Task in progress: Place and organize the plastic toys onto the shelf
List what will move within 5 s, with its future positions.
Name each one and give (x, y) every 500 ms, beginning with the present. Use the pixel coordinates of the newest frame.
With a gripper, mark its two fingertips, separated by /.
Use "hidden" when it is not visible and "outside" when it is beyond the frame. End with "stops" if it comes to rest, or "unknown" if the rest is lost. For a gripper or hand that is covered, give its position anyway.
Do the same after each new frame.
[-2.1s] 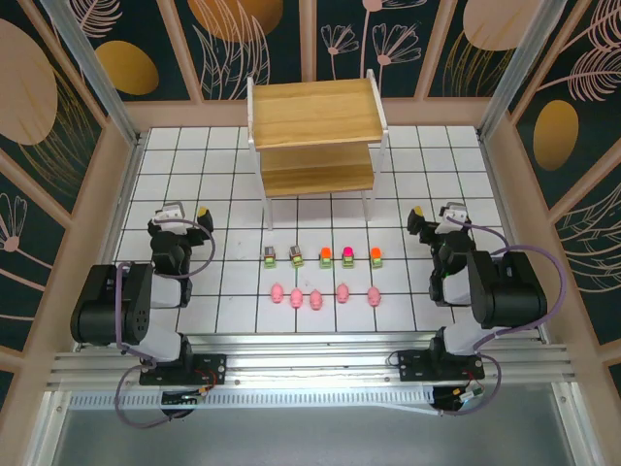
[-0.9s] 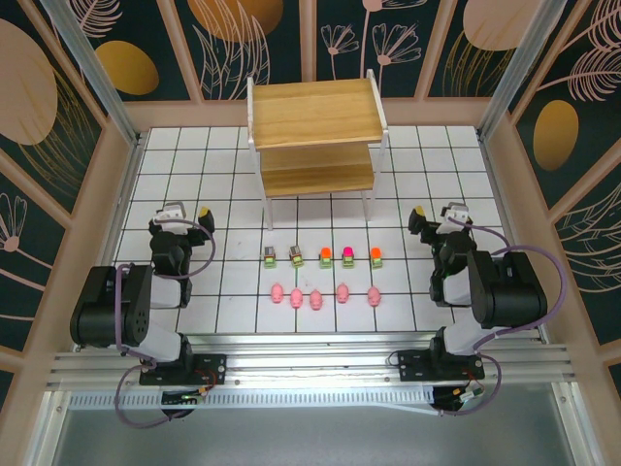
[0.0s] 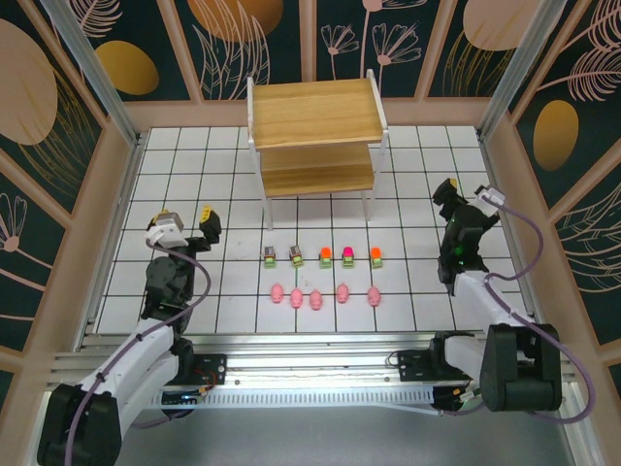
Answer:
robot's left gripper: (168, 211)/(205, 206) (201, 225)/(238, 225) (217, 228)/(247, 229) (226, 230)/(255, 233) (231, 231)/(260, 234) (232, 231)/(262, 235) (233, 231)/(263, 235) (234, 231)/(264, 235) (235, 231)/(265, 235) stops
robot's right gripper: (454, 183)/(484, 204) (406, 213)/(441, 228) (364, 245)/(398, 251) (355, 283)/(384, 287) (365, 294)/(388, 298) (367, 294)/(385, 296) (367, 296)/(381, 297) (366, 296)/(380, 298) (366, 297)/(377, 298) (361, 280)/(369, 281) (362, 237)/(370, 237)

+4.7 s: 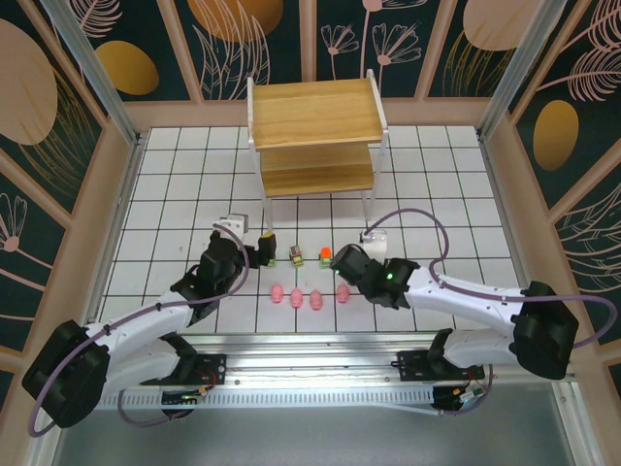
robot's left gripper: (236, 228)/(269, 233) (236, 228)/(268, 232) (238, 228)/(269, 233) (250, 232)/(280, 241) (260, 234)/(287, 244) (262, 234)/(288, 245) (262, 234)/(288, 245) (262, 234)/(288, 245) (261, 234)/(288, 245) (261, 233)/(288, 244) (274, 237)/(299, 251)
robot's right gripper: (361, 263)/(369, 264) (361, 221)/(369, 221) (357, 195)/(365, 195) (353, 181)/(361, 180) (350, 176)/(358, 175) (352, 176)/(361, 176) (349, 176)/(363, 176) (344, 177)/(363, 177) (343, 178)/(363, 178) (344, 216)/(360, 216) (337, 264)/(351, 263)

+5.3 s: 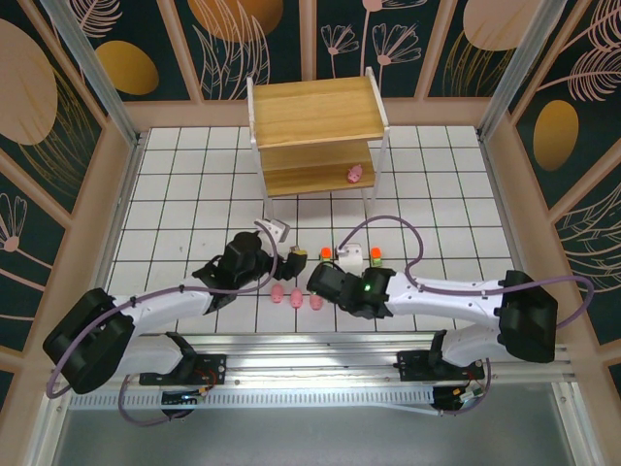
robot's left gripper: (279, 238)/(304, 253) (276, 237)/(301, 251) (267, 233)/(294, 244) (260, 233)/(289, 243) (251, 229)/(280, 236) (259, 233)/(287, 241) (262, 233)/(289, 242) (264, 234)/(291, 243) (266, 233)/(292, 243) (270, 233)/(295, 244) (275, 236)/(300, 248)
robot's right gripper: (335, 280)/(349, 280) (338, 296)/(356, 296) (334, 297)/(353, 297) (337, 293)/(353, 294) (336, 295)/(351, 295) (337, 293)/(351, 293) (336, 288)/(346, 287) (334, 244)/(345, 244) (335, 205)/(346, 205) (332, 182)/(343, 181) (328, 180)/(338, 179)

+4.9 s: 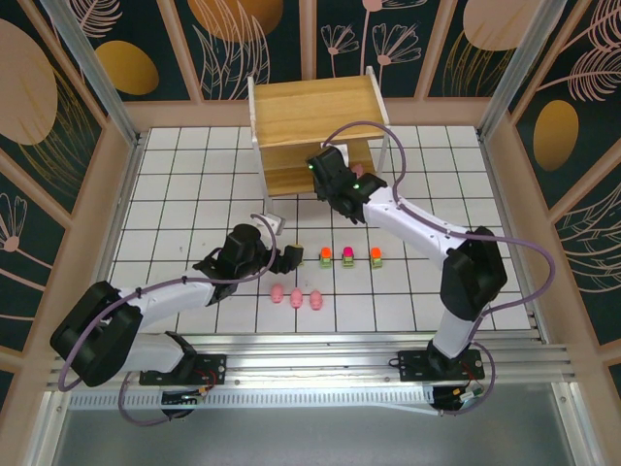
robot's left gripper: (274, 235)/(299, 247) (275, 236)/(300, 248) (275, 236)/(300, 248) (275, 236)/(300, 248) (273, 234)/(300, 247) (273, 235)/(303, 249) (284, 247)/(316, 257) (292, 271)/(322, 278) (301, 289)/(327, 294) (309, 298)/(329, 301) (309, 301)/(329, 303)
robot's right gripper: (329, 179)/(339, 178) (332, 179)/(342, 178) (336, 175)/(349, 174) (335, 175)/(351, 174) (339, 180)/(359, 179) (350, 204)/(371, 204) (367, 244)/(385, 244) (375, 257)/(393, 258) stops

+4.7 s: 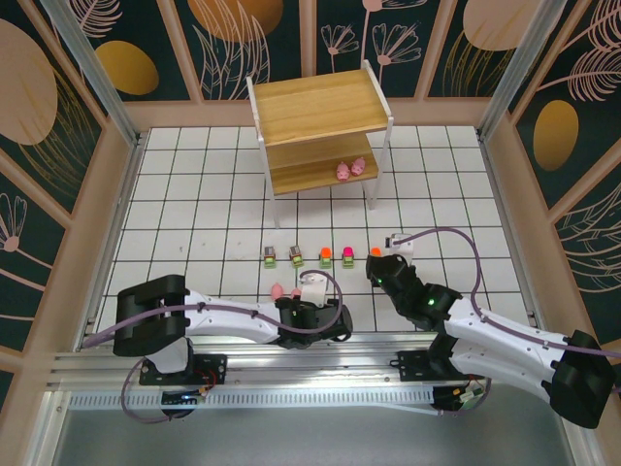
robot's left gripper: (311, 300)/(331, 302) (307, 302)/(327, 303) (306, 301)/(326, 302) (308, 299)/(326, 300) (311, 299)/(325, 299) (314, 299)/(324, 299) (323, 287)/(333, 288) (315, 243)/(324, 244) (316, 199)/(325, 199) (317, 184)/(326, 184) (319, 176)/(328, 176)

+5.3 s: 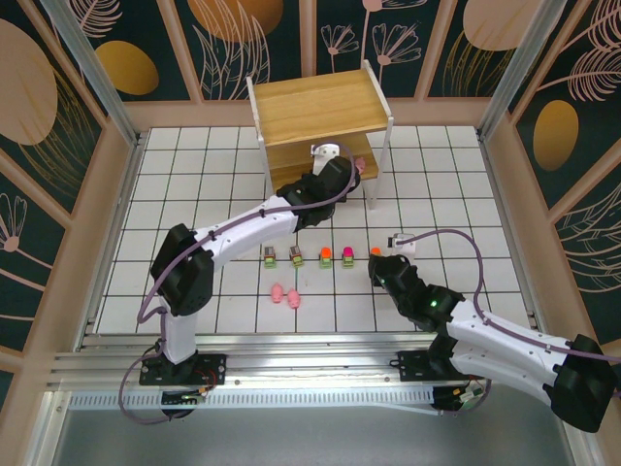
robot's left gripper: (321, 174)/(330, 174) (318, 172)/(327, 172) (318, 171)/(329, 172) (315, 171)/(329, 172) (315, 171)/(330, 171) (312, 170)/(328, 171) (312, 180)/(328, 181) (303, 213)/(320, 215) (286, 248)/(303, 249) (271, 273)/(288, 274) (277, 292)/(294, 293)
robot's right gripper: (377, 255)/(391, 256) (377, 255)/(391, 256) (376, 256)/(391, 257) (376, 256)/(391, 257) (376, 256)/(391, 257) (376, 256)/(391, 257) (376, 256)/(391, 257) (375, 257)/(390, 257) (356, 266)/(374, 263) (347, 276)/(366, 270) (347, 277)/(365, 271)

